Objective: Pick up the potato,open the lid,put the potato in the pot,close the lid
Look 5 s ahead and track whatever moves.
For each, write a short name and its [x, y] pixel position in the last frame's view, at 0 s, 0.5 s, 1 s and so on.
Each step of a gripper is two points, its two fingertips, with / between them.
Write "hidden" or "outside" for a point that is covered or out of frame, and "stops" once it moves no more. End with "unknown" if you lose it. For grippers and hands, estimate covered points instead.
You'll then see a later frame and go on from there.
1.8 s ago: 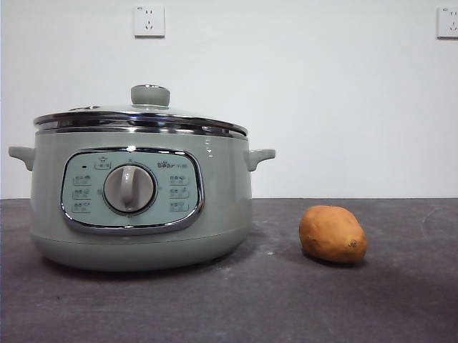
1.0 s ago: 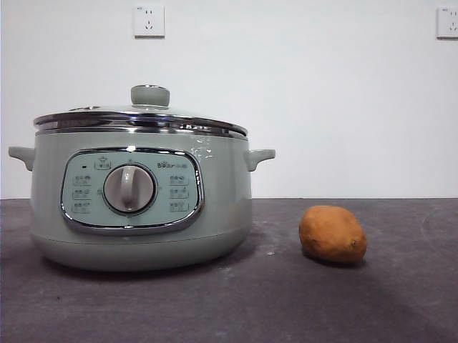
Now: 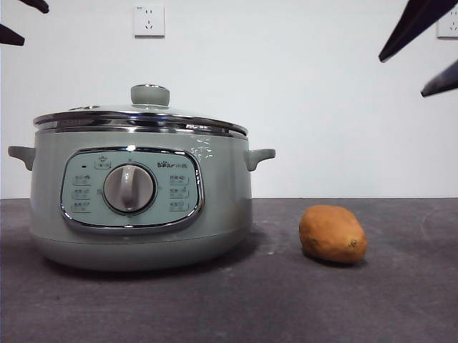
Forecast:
orange-brown potato: [333, 234] [333, 234] [340, 234] [358, 170] [381, 115] [391, 101] [390, 100] [302, 45] [198, 32] hidden hidden
glass pot lid with knob: [141, 115] [141, 115] [141, 115] [141, 115] [141, 115] [141, 115] [141, 115] [116, 37] hidden hidden hidden
left gripper: [24, 41]/[47, 11] [35, 12]/[58, 2] [36, 8]/[60, 0] [41, 26]/[66, 6] [95, 57]/[125, 36] [133, 86]/[170, 76] [136, 104]/[175, 104] [109, 18]/[152, 15] outside outside outside
right gripper: [381, 59]/[423, 94] [313, 147]/[380, 163] [305, 232]/[371, 231] [320, 184]/[387, 181] [338, 131]/[411, 129] [347, 118]/[423, 116] [346, 118]/[422, 116] [263, 44]/[309, 77] [164, 29]/[205, 65] [135, 139]/[184, 153] [121, 194]/[180, 197]

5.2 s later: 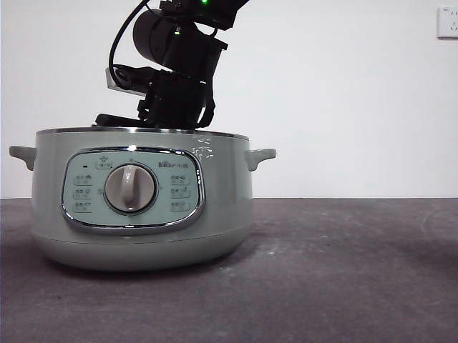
glass pot lid with knob: hidden hidden [98, 48] [136, 98] [145, 114] [143, 116] stops
left gripper: outside outside [87, 23]/[130, 24] [131, 80]/[173, 83] [140, 104]/[180, 105] [138, 107]/[177, 108] [136, 108]/[178, 107] [134, 108]/[180, 106] outside outside outside
right gripper: [120, 197]/[185, 200] [159, 17]/[223, 43] outside outside outside outside outside outside outside outside [396, 30]/[401, 37]

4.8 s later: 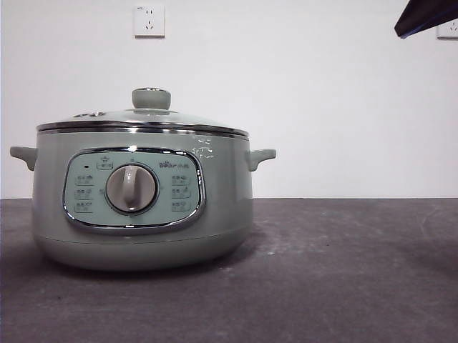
right gripper: [396, 30]/[401, 37] [395, 29]/[401, 37] [395, 29]/[401, 37] [395, 29]/[401, 37] [398, 26]/[404, 34] [411, 13]/[417, 20] outside outside outside outside outside

